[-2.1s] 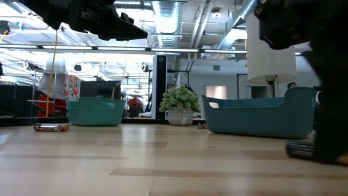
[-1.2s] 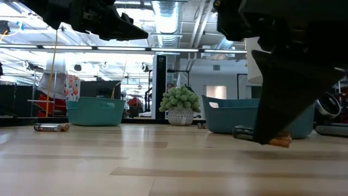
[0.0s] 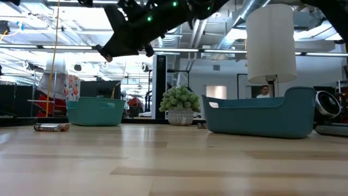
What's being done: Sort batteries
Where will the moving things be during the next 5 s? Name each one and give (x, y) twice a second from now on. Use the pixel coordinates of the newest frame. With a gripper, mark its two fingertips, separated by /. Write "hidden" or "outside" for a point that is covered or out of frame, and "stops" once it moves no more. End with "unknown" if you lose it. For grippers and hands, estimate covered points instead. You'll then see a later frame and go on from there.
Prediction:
black and copper battery: (104, 53) (119, 50) (110, 58) (101, 75) hidden hidden hidden hidden hidden hidden hidden
black and copper battery: (105, 52) (120, 49) (111, 57) (102, 73) hidden hidden hidden hidden hidden hidden hidden
robot's left gripper: outside outside outside outside outside (97, 3)/(94, 1) (132, 48)/(131, 48) (149, 77)/(149, 76) (166, 90)/(167, 89) (173, 84)/(175, 83) (177, 94)/(178, 93)
robot's right gripper: (103, 52)/(106, 53) (117, 48)/(120, 49) (109, 55)/(111, 57) (100, 72)/(105, 75) (100, 67)/(108, 71) (141, 46)/(147, 50) (180, 20)/(184, 24) (222, 2)/(224, 7) (246, 4)/(245, 9) outside/(254, 3) (252, 0)/(251, 5)

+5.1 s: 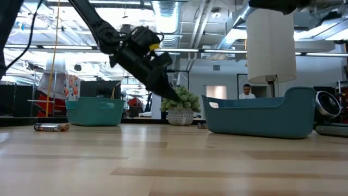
robot's left gripper: (178, 100)/(179, 100) (187, 121)/(187, 122) (191, 120)/(192, 121) (189, 121)/(190, 119) (183, 121)/(184, 118) (152, 113)/(149, 110) (72, 108)/(60, 104) (52, 108)/(34, 109) (50, 117)/(34, 119) (45, 123)/(28, 126) (47, 118)/(30, 118)
robot's right gripper: outside/(250, 4) (250, 1)/(249, 7) (242, 10)/(242, 15) (241, 7)/(242, 13) (241, 7)/(242, 12) (242, 12)/(242, 16) (241, 17)/(242, 21) (241, 16)/(241, 20) stops

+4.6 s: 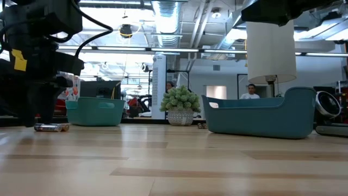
silver battery: (48, 127) (48, 128) (49, 128) (48, 128) (45, 128) (47, 128) (96, 102) (171, 70) (211, 74) hidden hidden
robot's left gripper: (44, 123)/(27, 126) (47, 118)/(30, 119) (48, 122)/(32, 124) (49, 123)/(33, 125) (44, 131)/(29, 134) (41, 132)/(38, 133) (75, 111)/(72, 111) (171, 74)/(172, 73) (226, 81)/(228, 80) (214, 68)/(219, 65) (121, 85)/(118, 85)
robot's right gripper: (241, 14)/(242, 18) (241, 14)/(242, 18) (241, 14)/(242, 18) (241, 13)/(242, 18) (241, 13)/(242, 17) (241, 13)/(242, 17) (241, 13)/(242, 17) outside/(241, 3) outside/(241, 1) outside/(241, 3) (241, 1)/(242, 5)

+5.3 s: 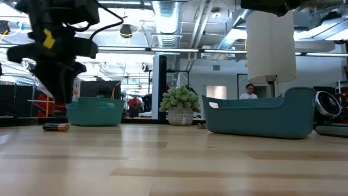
black and copper battery: (56, 127) (56, 127) (56, 127) (55, 128) (114, 94) (116, 81) hidden hidden hidden hidden hidden
robot's left gripper: (69, 102)/(63, 102) (55, 119)/(46, 120) (54, 137)/(44, 140) (59, 134)/(57, 135) (114, 96)/(114, 96) (113, 82)/(114, 82) (113, 84)/(117, 85) (155, 66)/(157, 63) (168, 84)/(168, 82) (166, 88)/(166, 87) (167, 87)/(168, 85)
robot's right gripper: (241, 1)/(241, 5) (239, 3)/(240, 8) (240, 3)/(240, 8) (240, 3)/(240, 8) (240, 4)/(240, 9) (240, 5)/(240, 9) (240, 5)/(240, 9) (236, 10)/(238, 15) (227, 19)/(229, 25) (239, 15)/(239, 26) (321, 46)/(312, 63)

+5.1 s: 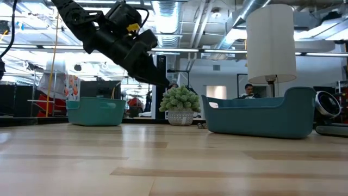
robot's left gripper: (168, 86)/(168, 84) (172, 79)/(173, 77) (172, 80)/(172, 79) (171, 81)/(172, 79) stops

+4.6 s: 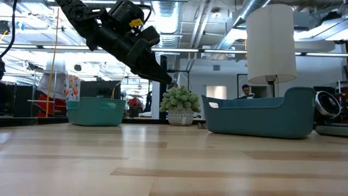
black and copper battery: hidden hidden hidden (237, 95) (167, 81) (133, 76) (100, 70) hidden hidden hidden hidden
robot's left gripper: (170, 83)/(170, 81) (170, 83)/(170, 81) (172, 78)/(172, 76) (160, 56)/(160, 52) (134, 31)/(134, 27) (118, 13)/(116, 8) (111, 10)/(109, 4) (105, 8)/(103, 4) (105, 11)/(103, 7) (104, 15)/(102, 11) (107, 18)/(105, 14)
robot's right gripper: outside outside (331, 110)/(327, 109) (220, 98)/(220, 98) (146, 63)/(147, 64) (119, 38)/(120, 39) (92, 57)/(94, 58) (93, 70)/(97, 71) (98, 70)/(106, 72) (104, 67)/(111, 67) (149, 61)/(153, 62)

